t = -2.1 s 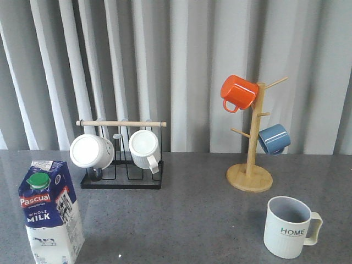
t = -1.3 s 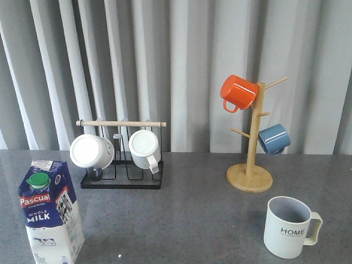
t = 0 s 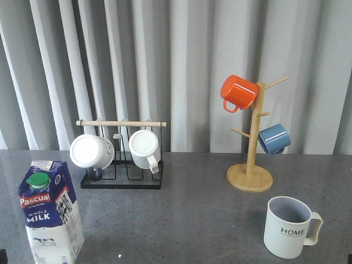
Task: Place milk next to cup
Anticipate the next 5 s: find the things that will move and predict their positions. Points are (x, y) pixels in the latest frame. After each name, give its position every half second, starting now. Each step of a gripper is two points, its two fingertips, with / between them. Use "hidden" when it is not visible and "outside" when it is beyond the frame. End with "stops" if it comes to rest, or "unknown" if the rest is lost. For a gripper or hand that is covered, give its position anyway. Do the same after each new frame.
white HOME mug: (290, 227) (290, 227) (290, 227) (290, 227) (290, 227) (290, 227) (290, 227) (292, 228) (268, 228) (224, 228) (187, 228)
robot's right gripper: outside outside outside outside (335, 255)/outside (325, 245)/outside (317, 236)/(345, 234) (316, 232)/(326, 231) (274, 225)/(275, 225) (216, 230)/(218, 230) (207, 234)/(214, 233)

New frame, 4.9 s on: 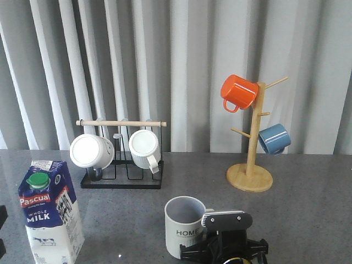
blue and white milk carton: (52, 213) (52, 213) (52, 213) (52, 213) (52, 213) (52, 213) (52, 213) (52, 213) (52, 213) (53, 213) (59, 206)
robot's left gripper: outside outside outside outside outside outside outside/(24, 203) (19, 179)/(56, 177) (34, 201)/(67, 198) (41, 203)/(60, 201) (42, 197)/(60, 195)
robot's right gripper: (209, 232)/(214, 232) (213, 245)/(227, 243) (247, 217)/(261, 212) outside outside stops

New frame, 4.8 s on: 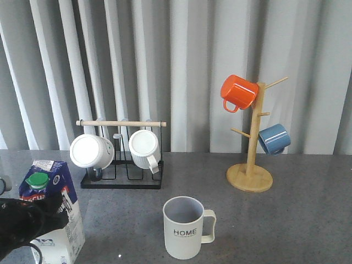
blue and white milk carton: (53, 213) (69, 196) (91, 186) (132, 206) (135, 209) stops
robot's left gripper: (41, 203)/(60, 201) (40, 158)/(62, 156) (88, 179)/(109, 177) (125, 198)/(144, 195) (127, 199)/(146, 197) (131, 200)/(150, 198) (132, 200)/(150, 198) (126, 202)/(153, 199) (119, 187)/(156, 184) (145, 149)/(150, 148) (173, 134)/(173, 134)

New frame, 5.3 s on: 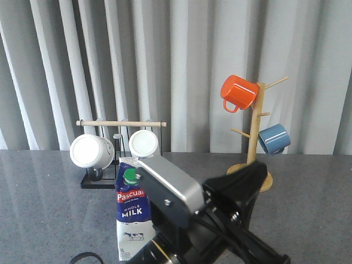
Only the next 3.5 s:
robot's left gripper: (260, 173)/(260, 173) (136, 135)/(136, 135) outside outside outside outside stops

